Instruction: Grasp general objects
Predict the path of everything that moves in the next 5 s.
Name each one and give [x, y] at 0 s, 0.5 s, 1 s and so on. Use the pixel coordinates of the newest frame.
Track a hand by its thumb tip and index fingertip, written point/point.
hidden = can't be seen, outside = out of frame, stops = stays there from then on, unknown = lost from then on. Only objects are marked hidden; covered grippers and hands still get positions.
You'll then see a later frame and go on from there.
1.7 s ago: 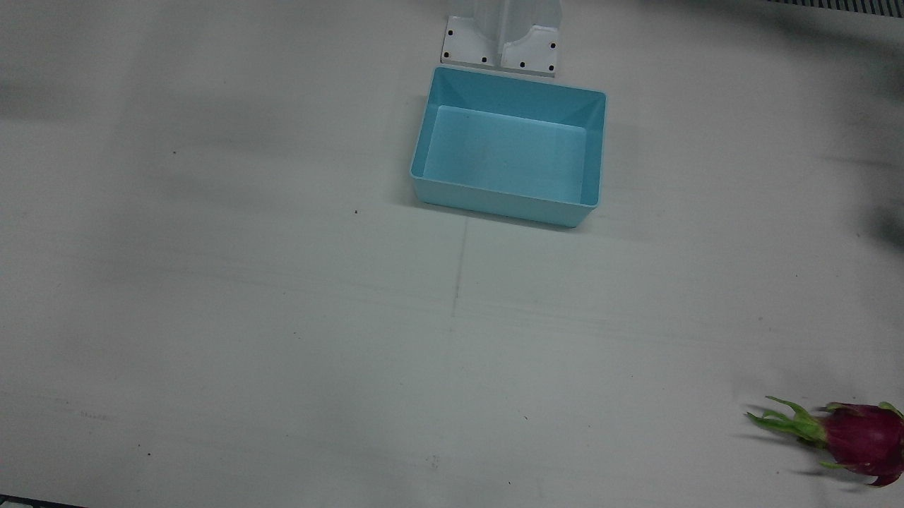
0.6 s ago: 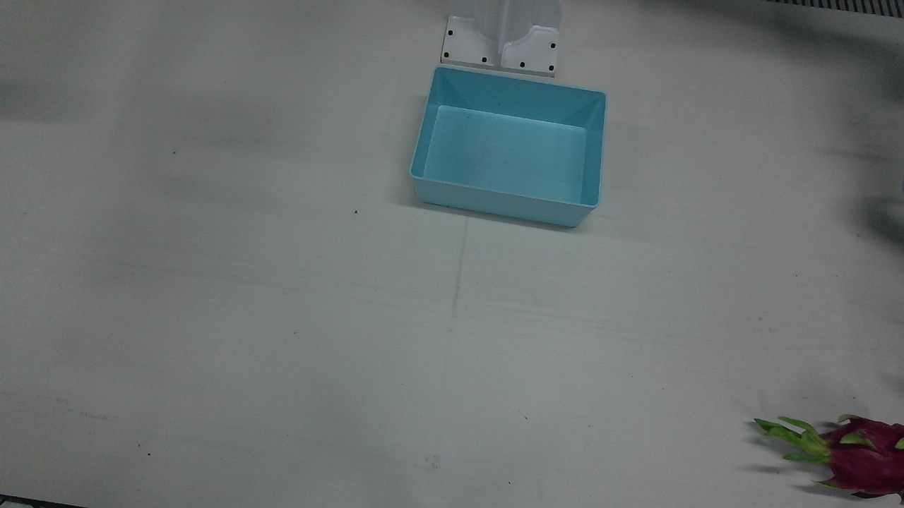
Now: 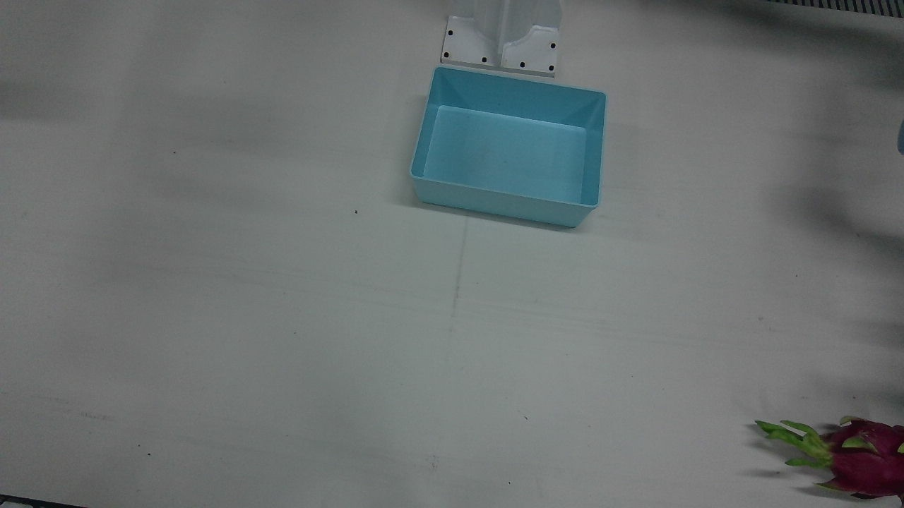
white five-fingered robot hand: outside outside outside [846, 340]/[898, 472] [830, 354]/[879, 485] [814, 368]/[859, 499] [804, 380]/[847, 506] [811, 386]/[854, 501] [818, 393]/[860, 495] [819, 394]/[870, 498] [819, 395]/[880, 503]

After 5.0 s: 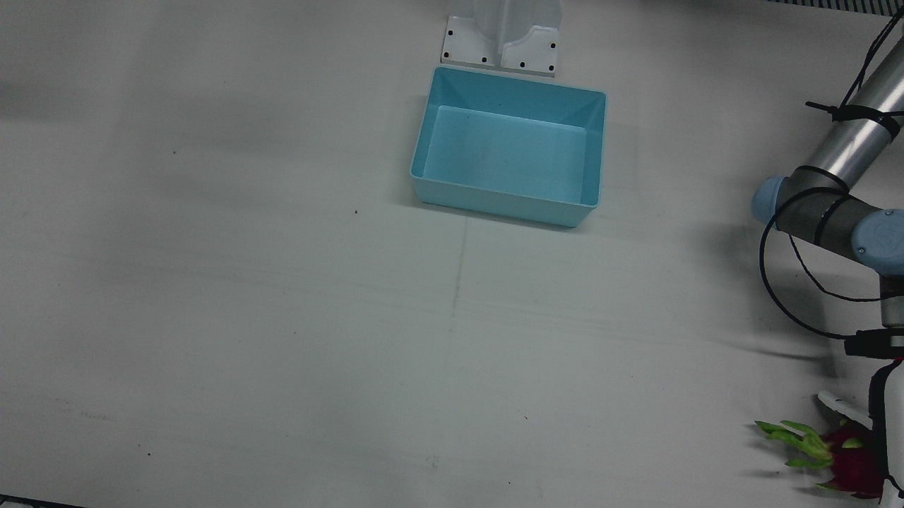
red dragon fruit with green leaves: [856, 454] [861, 458] [865, 461] [866, 461] [865, 459] [859, 446] [841, 409] [823, 372] [755, 305] [656, 209] [570, 115]
white five-fingered robot hand: [819, 395]/[880, 502] [819, 398]/[884, 506] [819, 401]/[882, 506] [817, 400]/[864, 500] [813, 396]/[864, 496] [810, 381]/[858, 483] [805, 339]/[828, 447] [801, 297]/[798, 411] [750, 238]/[721, 338] [669, 158]/[618, 233] [598, 79]/[530, 133]

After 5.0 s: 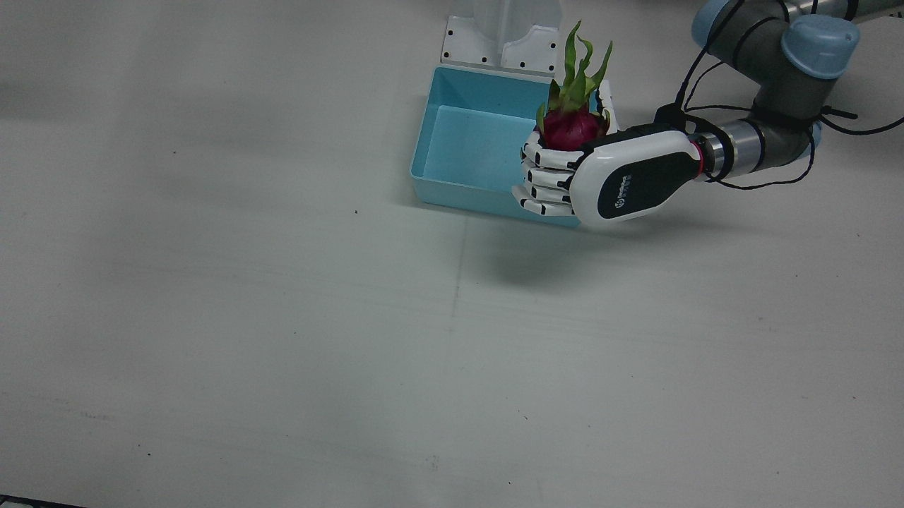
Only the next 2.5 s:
red dragon fruit with green leaves: [572, 117] [550, 91] [528, 65] [516, 55] stops
white five-fingered robot hand: [600, 80]/[533, 135] [578, 63]/[510, 108] [556, 46]/[487, 81] [546, 36]/[474, 68] stops

